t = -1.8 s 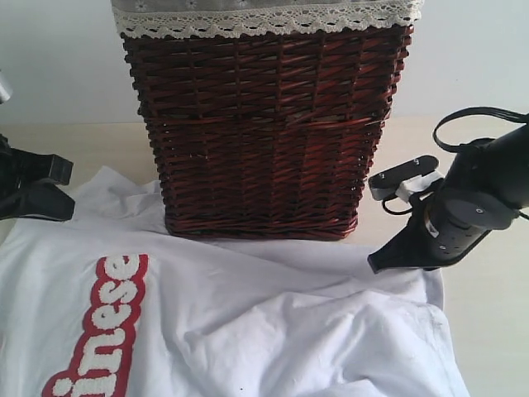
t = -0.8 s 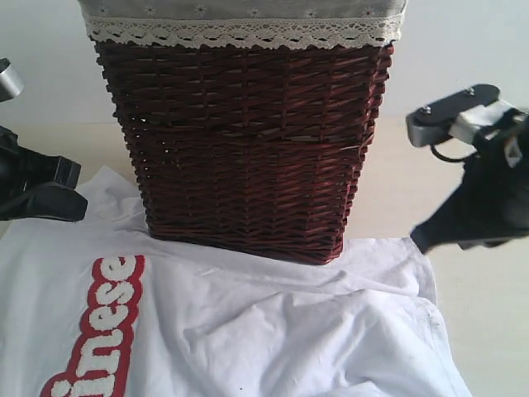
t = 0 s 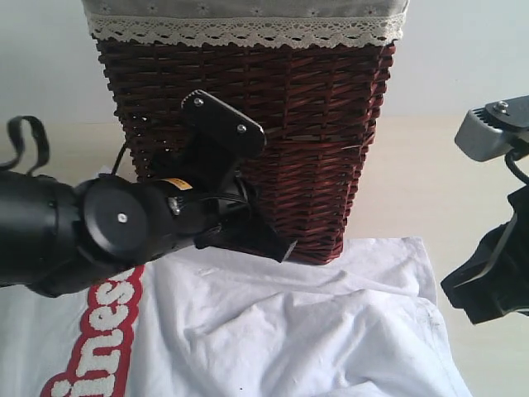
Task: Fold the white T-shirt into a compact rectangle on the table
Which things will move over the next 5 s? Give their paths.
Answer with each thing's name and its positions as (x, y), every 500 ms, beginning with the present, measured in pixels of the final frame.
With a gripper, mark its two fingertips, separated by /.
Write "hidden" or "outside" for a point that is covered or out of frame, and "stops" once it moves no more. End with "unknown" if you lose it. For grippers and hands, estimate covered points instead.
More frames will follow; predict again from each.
white T-shirt with red lettering: (211, 308) (219, 304) (228, 299) stops
dark brown wicker basket: (246, 126) (252, 113) (259, 101) (261, 96) stops
robot's left gripper: (290, 199)/(291, 199) (297, 165)/(297, 165) (341, 151)/(342, 151) (377, 113)/(377, 113) (246, 107)/(246, 107) (164, 271)/(165, 271) (149, 307)/(149, 307) outside outside (170, 357)/(170, 357) (169, 359)/(170, 359)
robot's right gripper: (451, 293)/(452, 293) (448, 285)/(448, 285) (446, 283)/(447, 283) (454, 277)/(455, 276) (452, 304)/(453, 304) (446, 338)/(446, 338) (432, 317)/(433, 316) (423, 310)/(423, 310) (370, 387)/(371, 386) outside outside

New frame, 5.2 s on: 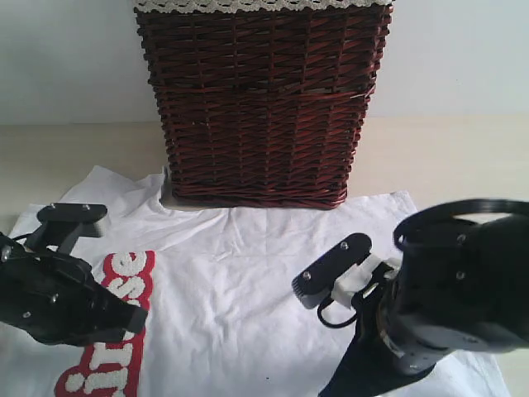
robot's left gripper: (151, 338)/(151, 339) (122, 325)/(122, 325) (116, 305)/(116, 305) (117, 246)/(117, 246) (86, 256)/(86, 256) (111, 280)/(112, 280) (42, 210)/(42, 210) outside (32, 219)/(33, 220) (18, 300)/(19, 301) (6, 226)/(5, 317)
robot's right gripper: (379, 364)/(379, 364) (401, 310)/(401, 310) (393, 305)/(394, 305) (392, 234)/(392, 234) (392, 303)/(393, 303) (375, 310)/(376, 310) (376, 303)/(377, 303) (374, 259)/(375, 259) (367, 234)/(369, 233) (416, 281)/(420, 278) (408, 278)/(412, 274)

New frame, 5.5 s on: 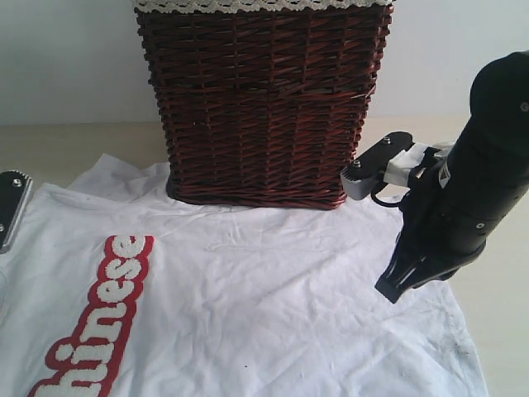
robot's left gripper: (10, 231)/outside outside outside outside outside outside outside (1, 292)/outside stops
robot's right gripper: (406, 279)/(409, 276) (405, 279)/(408, 276) (403, 281)/(406, 278) (403, 281)/(406, 278) (403, 281)/(406, 278) (403, 282)/(406, 278) (401, 283)/(404, 279) (398, 284)/(402, 280) (391, 293)/(408, 272) (389, 296)/(411, 269) (450, 284)/(453, 256)

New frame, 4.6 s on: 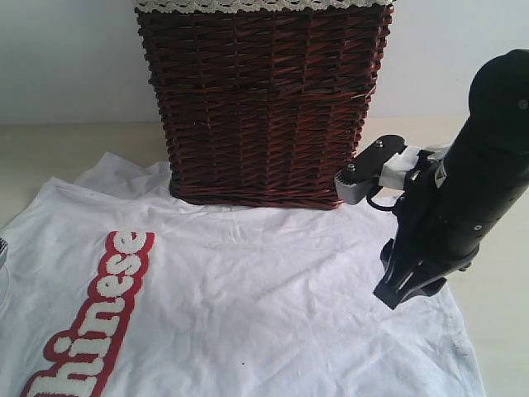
robot's right gripper: (388, 296)/(410, 269) (459, 294)/(460, 253) (494, 365)/(471, 280) (477, 380)/(445, 292) (460, 366)/(431, 279) (468, 357)/(441, 275) (460, 359)/(434, 279) (468, 376)/(439, 297) stops

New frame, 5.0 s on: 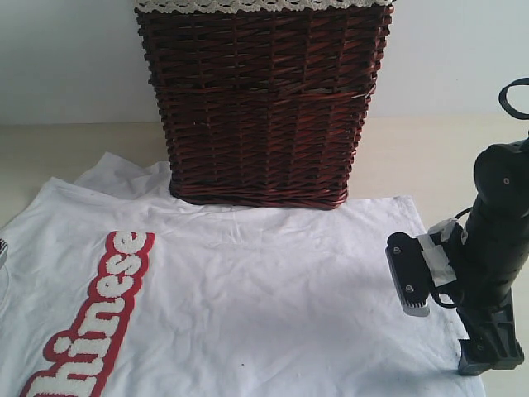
robot's left gripper: outside outside (0, 292)/outside (0, 292)/outside (0, 292)/outside (0, 292)/outside (0, 292)/outside outside outside outside outside
robot's right gripper: (468, 376)/(439, 297) (466, 371)/(441, 302) (459, 333)/(456, 327) (457, 332)/(455, 326) (457, 332)/(455, 326) (457, 332)/(455, 326) (457, 332)/(455, 326) (457, 331)/(454, 325) (457, 331)/(454, 325) (457, 327)/(454, 321) (455, 321)/(452, 315)

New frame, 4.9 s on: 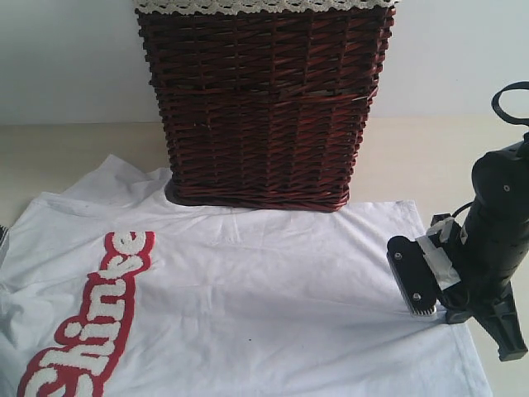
white T-shirt with red lettering: (226, 294) (226, 294) (225, 294) (224, 293) (224, 293) (224, 292) (226, 290) (229, 258) (232, 181) (236, 103) (244, 136)
robot's right gripper: (455, 321)/(452, 315) (453, 321)/(450, 314) (441, 318)/(439, 312) (437, 312)/(437, 306) (438, 312)/(437, 306) (438, 312)/(438, 306) (440, 284)/(440, 278) (483, 173)/(483, 166) (519, 75)/(519, 67) outside outside

